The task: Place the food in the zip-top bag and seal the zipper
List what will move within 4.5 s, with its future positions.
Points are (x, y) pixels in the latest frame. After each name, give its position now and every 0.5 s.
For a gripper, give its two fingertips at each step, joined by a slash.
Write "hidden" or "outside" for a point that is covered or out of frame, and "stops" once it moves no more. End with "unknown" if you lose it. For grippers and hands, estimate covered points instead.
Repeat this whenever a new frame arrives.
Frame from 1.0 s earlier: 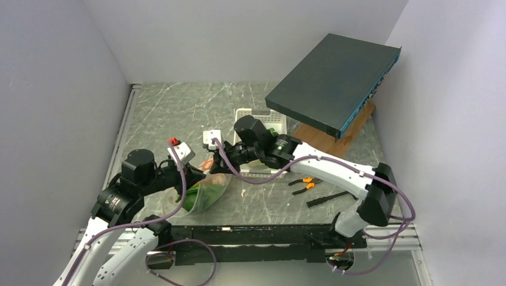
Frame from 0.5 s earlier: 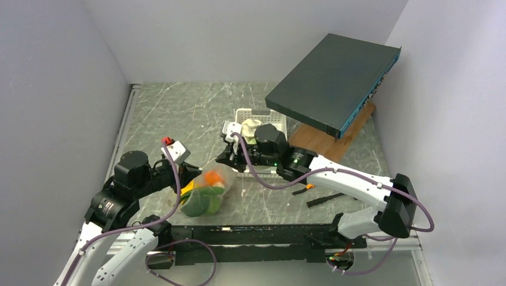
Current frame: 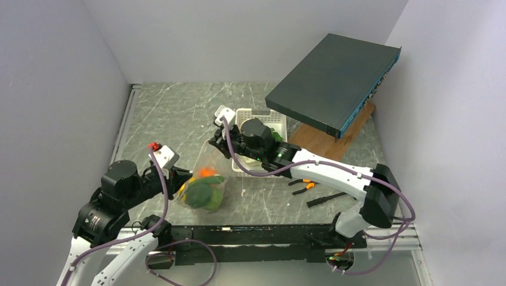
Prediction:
clear zip-top bag with food: (204, 182) (206, 172) (201, 168) (201, 164) (202, 164) (198, 162) (157, 156) (163, 148) (175, 140) (176, 140)
robot's left gripper: (191, 173)/(191, 174) (188, 181)/(189, 181) (183, 191)/(183, 191) (172, 181)/(185, 187) (179, 149)/(195, 155) (185, 150)/(185, 150) (145, 141)/(145, 141) (168, 119)/(170, 119) (173, 122)/(190, 122) (133, 107)/(164, 111)
robot's right gripper: (210, 140)/(210, 140) (206, 130)/(206, 130) (205, 124)/(205, 123) (205, 129)/(205, 129) (205, 133)/(205, 133) (205, 137)/(211, 130) (216, 125)/(235, 113) (231, 128)/(251, 118) (247, 127)/(268, 116) (283, 117)/(311, 107)

